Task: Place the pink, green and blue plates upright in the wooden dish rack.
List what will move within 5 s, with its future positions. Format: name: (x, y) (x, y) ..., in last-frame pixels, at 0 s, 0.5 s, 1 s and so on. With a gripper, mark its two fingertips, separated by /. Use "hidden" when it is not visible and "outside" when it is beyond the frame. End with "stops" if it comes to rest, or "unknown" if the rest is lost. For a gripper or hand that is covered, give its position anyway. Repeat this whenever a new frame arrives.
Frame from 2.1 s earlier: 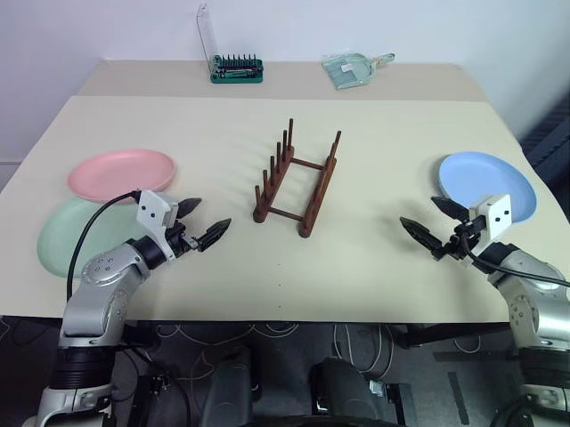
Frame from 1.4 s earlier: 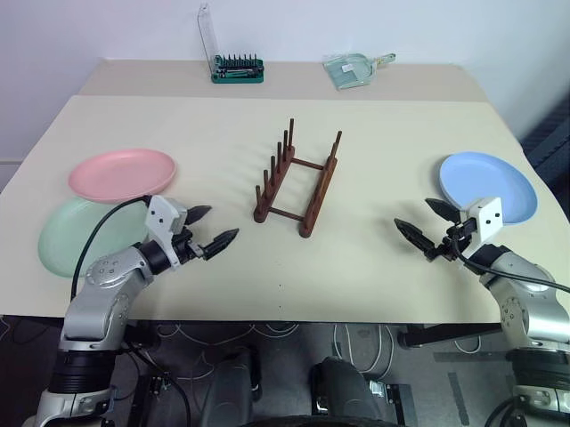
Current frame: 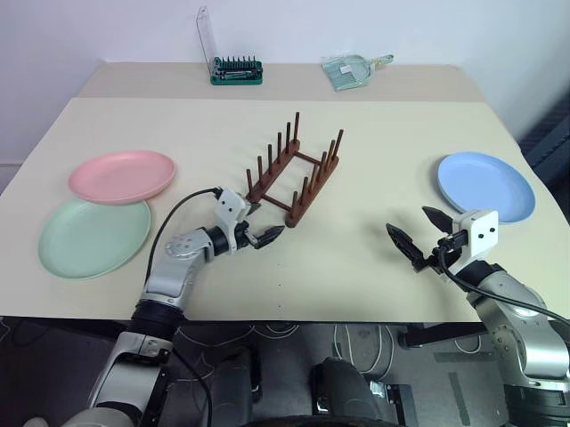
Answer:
wooden dish rack: (294, 176) (301, 175) (309, 174) (313, 181) (322, 193) (331, 204) (335, 209) (334, 205) (331, 191) stops
left gripper: (261, 205)/(285, 226) (270, 208)/(286, 224) (285, 212)/(294, 222) (284, 219)/(289, 227) (277, 222)/(281, 235) (270, 225)/(274, 243) (272, 239)/(274, 246) (290, 242)/(292, 245) (283, 225)/(284, 228) (255, 214)/(262, 221) (159, 158)/(191, 171)
right gripper: (386, 224)/(422, 207) (386, 224)/(422, 206) (386, 224)/(422, 206) (385, 225)/(420, 208) (387, 236)/(415, 222) (389, 248)/(411, 235) (385, 251)/(392, 246) (374, 242)/(377, 240) (366, 228)/(369, 226) (362, 237)/(364, 233) (353, 231)/(356, 227)

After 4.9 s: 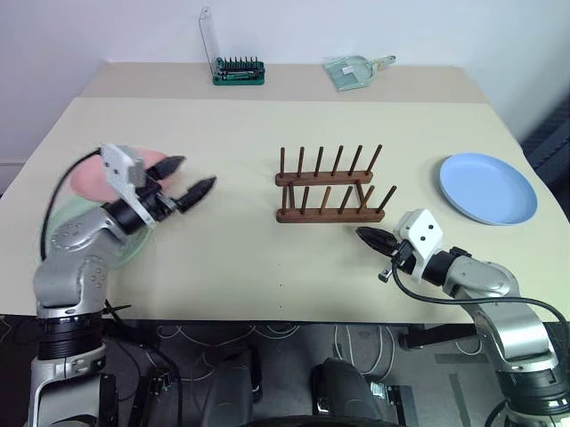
pink plate: (123, 176) (123, 176) (123, 176) (123, 176) (137, 135) (154, 84) (281, 68) (289, 65) (325, 64) (361, 62) (384, 96)
left gripper: (185, 157)/(216, 177) (53, 162)/(92, 145) (71, 189)/(87, 163) (93, 196)/(102, 180) (97, 153)/(100, 147) (95, 103)/(99, 99) (216, 63)/(220, 59) (223, 58)/(226, 53) (221, 102)/(237, 110) (220, 146)/(248, 167) (240, 190)/(263, 219)
right gripper: (355, 230)/(358, 227) (346, 231)/(347, 228) (341, 230)/(343, 227) (344, 236)/(346, 232) (344, 212)/(347, 205) (344, 183)/(349, 172) (277, 159)/(283, 114) (283, 141)/(280, 130) (315, 128)/(324, 119) (346, 115)/(368, 107) (377, 118)/(400, 114)

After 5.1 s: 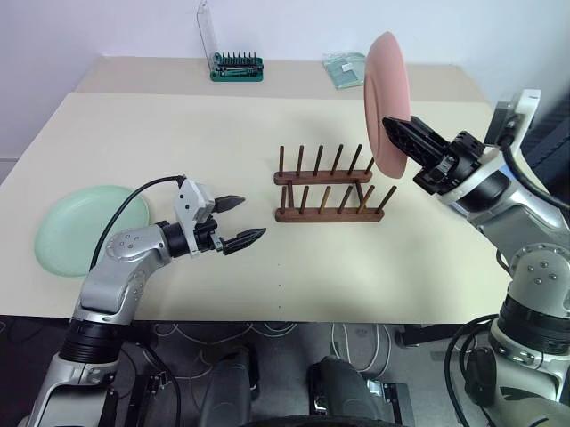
pink plate: (387, 105) (386, 128) (391, 148) (388, 157) stops
green plate: (94, 232) (94, 232) (94, 232) (94, 232) (94, 232) (93, 228) (115, 204) (181, 149) (260, 80) (287, 74) (293, 78)
left gripper: (245, 198)/(266, 229) (248, 199)/(270, 229) (248, 200)/(270, 231) (212, 185)/(240, 208) (71, 169)/(109, 163) (43, 236)/(54, 220) (63, 218)/(67, 212) (123, 149)/(127, 145) (198, 62)/(203, 59) (220, 49)/(228, 46) (188, 43)/(214, 39)
right gripper: (383, 119)/(405, 117) (385, 133)/(407, 132) (398, 130)/(427, 128) (420, 116)/(459, 99) (329, 167)/(358, 116) (315, 207)/(331, 154) (310, 212)/(327, 160) (299, 195)/(315, 143) (273, 164)/(281, 110) (275, 165)/(277, 129) (289, 150)/(286, 138)

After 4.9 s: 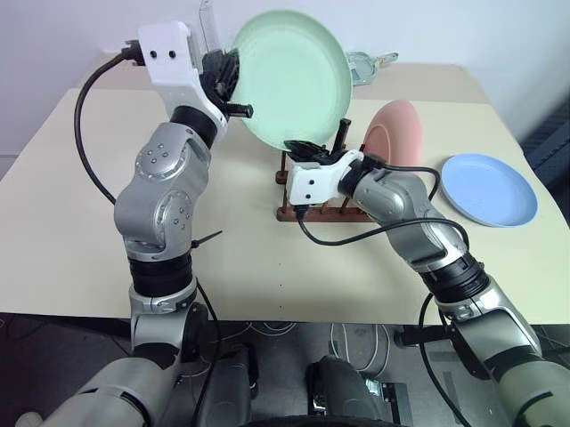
green plate: (289, 81) (306, 64) (302, 67) (327, 102) (340, 124) (343, 153) stops
blue plate: (487, 188) (487, 188) (487, 188) (487, 188) (487, 188) (487, 188) (487, 188) (487, 188) (495, 182) (514, 167) (476, 2)
left gripper: (218, 51)/(237, 49) (65, 12)/(121, 0) (157, 143)/(196, 157) (237, 186)/(261, 215) (242, 186)/(266, 216) (247, 188)/(271, 216) (249, 187)/(273, 216) (264, 191)/(285, 223) (266, 190)/(288, 223) (265, 193)/(286, 225) (257, 178)/(281, 207)
right gripper: (287, 153)/(284, 141) (296, 136)/(295, 125) (289, 117)/(304, 109) (320, 128)/(341, 125) (332, 133)/(356, 130) (330, 141)/(361, 137) (331, 142)/(368, 111) (453, 202)/(493, 168) (462, 219)/(484, 201) (485, 199)/(491, 189) (427, 46)/(430, 30)

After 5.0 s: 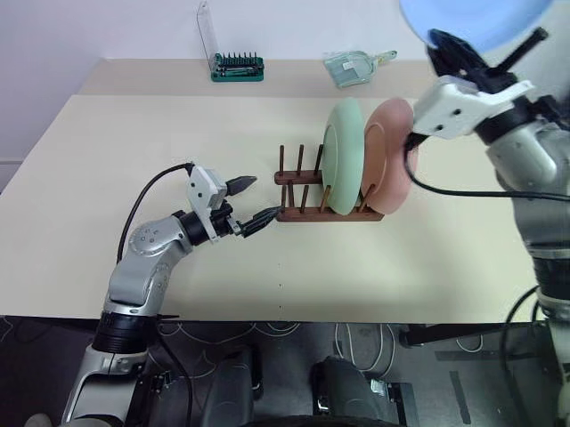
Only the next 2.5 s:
blue plate: (476, 2) (240, 50) (275, 87) (284, 115) (295, 141) (294, 156)
left gripper: (257, 178)/(281, 207) (206, 170)/(236, 192) (208, 172)/(237, 195) (213, 176)/(240, 201) (216, 181)/(243, 205) (217, 181)/(244, 206)
right gripper: (427, 46)/(430, 30) (228, 114)/(249, 105) (263, 114)/(285, 111) (273, 124)/(295, 123) (282, 130)/(309, 122) (275, 132)/(311, 112)

